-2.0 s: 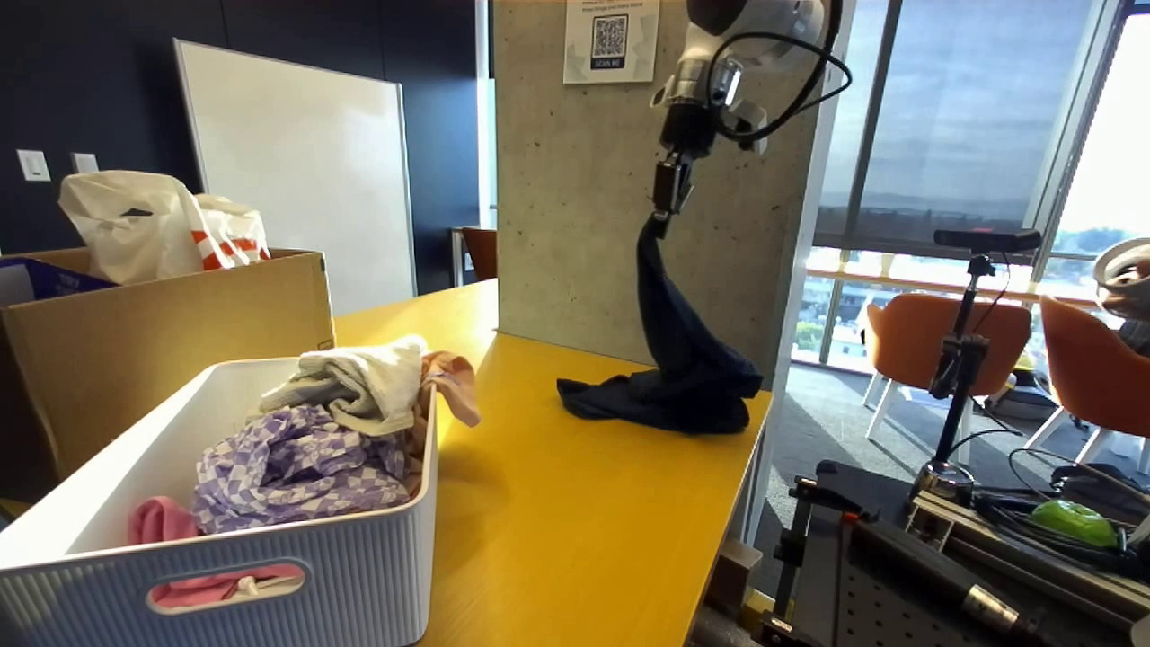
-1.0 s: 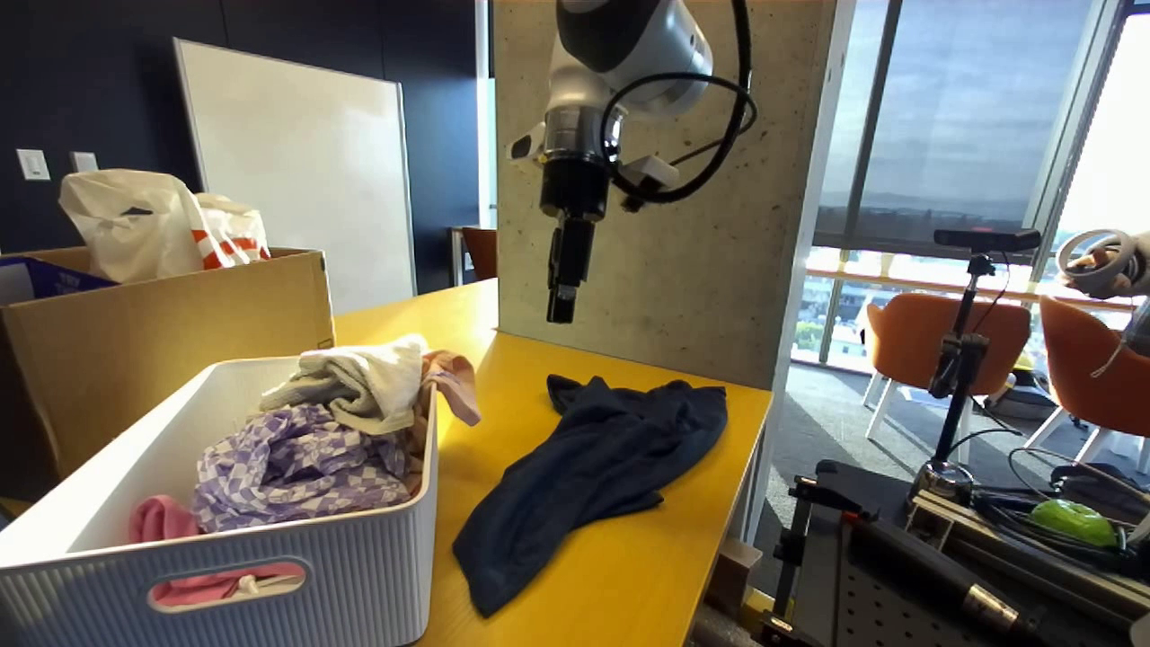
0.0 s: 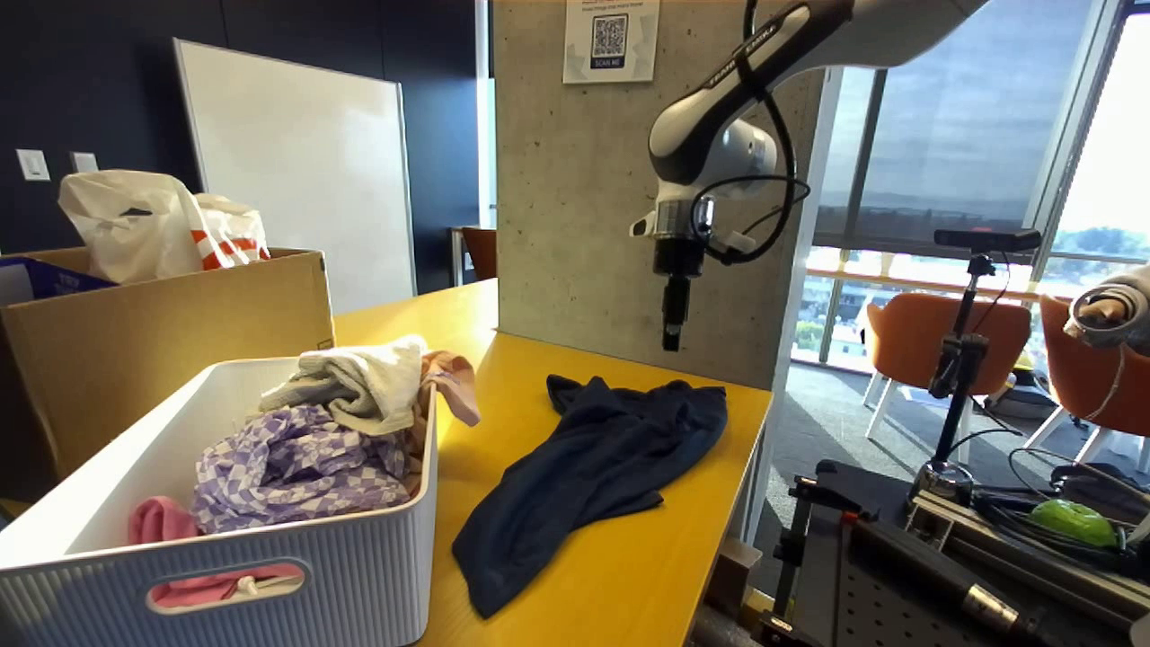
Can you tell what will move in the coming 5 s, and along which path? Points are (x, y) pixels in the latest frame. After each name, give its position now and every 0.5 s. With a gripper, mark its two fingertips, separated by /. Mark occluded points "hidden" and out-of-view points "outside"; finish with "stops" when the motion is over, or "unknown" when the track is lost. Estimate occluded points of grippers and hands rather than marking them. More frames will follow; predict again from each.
dark navy T-shirt: (588, 467) (588, 467) (588, 467) (588, 467) (588, 467) (588, 467) (587, 467) (582, 465) (556, 450) (535, 437) (535, 437)
gripper: (670, 348)/(672, 351) (657, 372)/(658, 386) (611, 351)/(605, 369) (581, 341)/(567, 358) (562, 364)/(543, 380) (560, 377)/(539, 392) (566, 397)/(555, 405) (556, 388)/(554, 389) (534, 324)/(532, 325) (535, 283)/(533, 284) (529, 289)/(527, 291)

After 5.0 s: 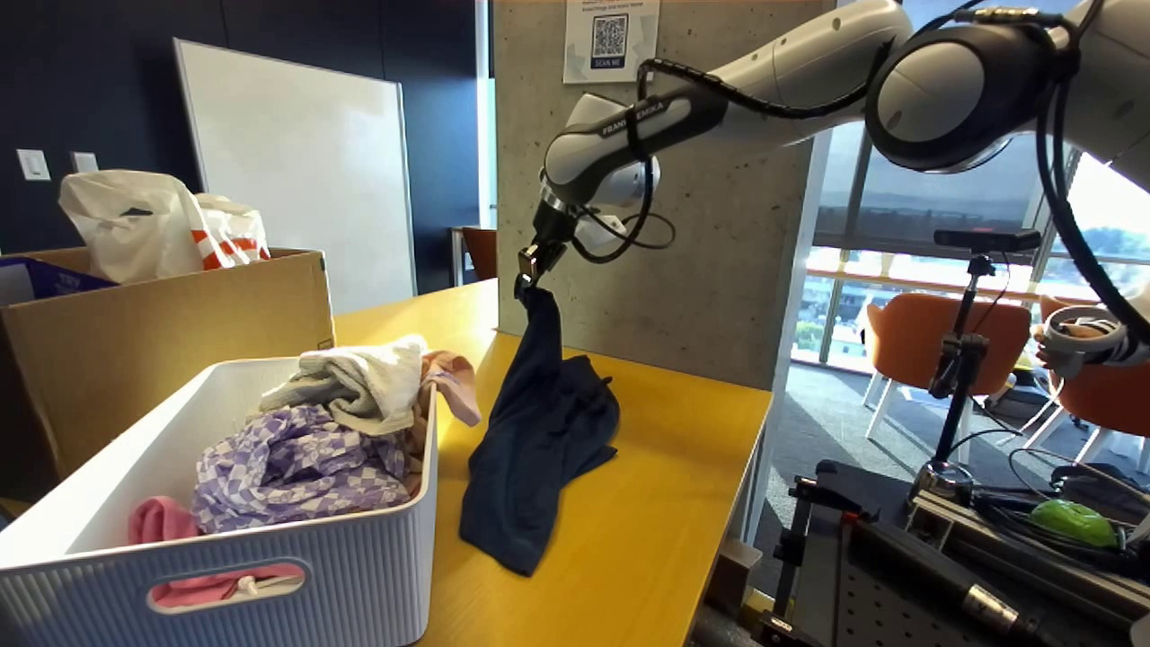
gripper: (529, 289)/(527, 291) (527, 270)/(517, 275) (551, 289)/(528, 302) (594, 326)/(571, 338) (611, 353)/(584, 359) (619, 377)/(589, 379) (615, 379)/(585, 379) (604, 388)/(573, 387) (596, 392)/(578, 392) (588, 395)/(587, 395) (610, 384)/(609, 384)

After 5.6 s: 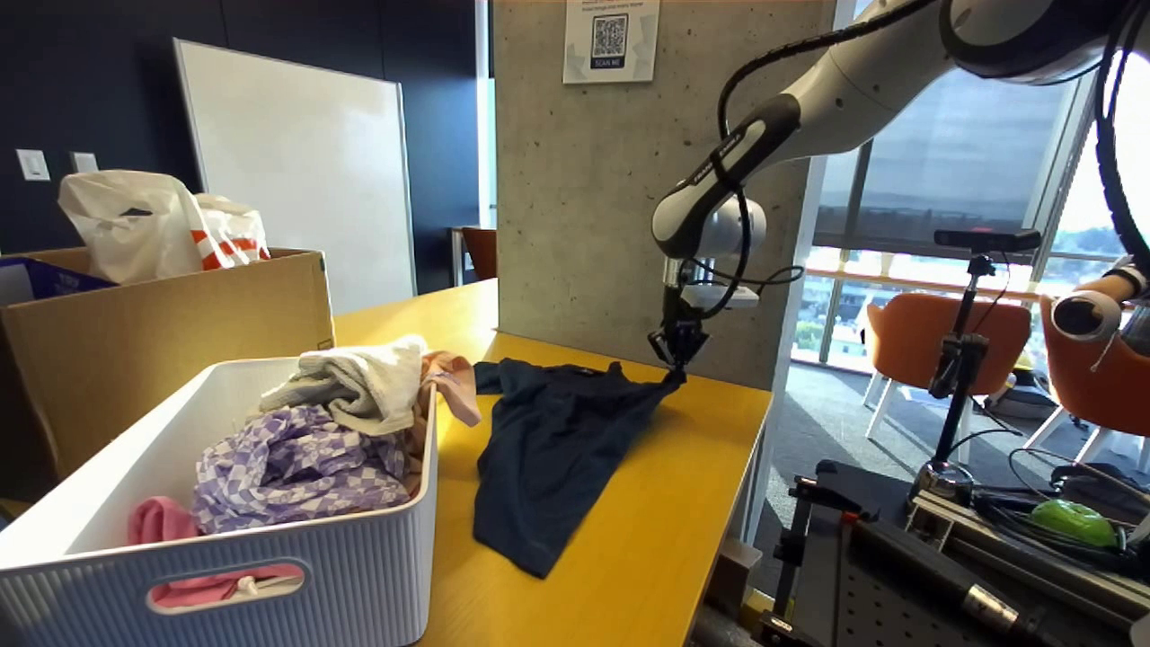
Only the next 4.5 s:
dark navy T-shirt: (555, 446) (563, 450) (566, 451) (563, 453) (557, 457) (551, 461) (568, 466) (606, 482) (616, 485) (618, 485)
gripper: (677, 383)/(675, 384) (701, 398)/(690, 400) (672, 378)/(642, 384) (618, 418)/(586, 435) (598, 453)/(571, 481) (578, 476)/(553, 511) (599, 480)/(572, 516) (643, 496)/(616, 534) (667, 478)/(638, 513) (654, 403)/(622, 425)

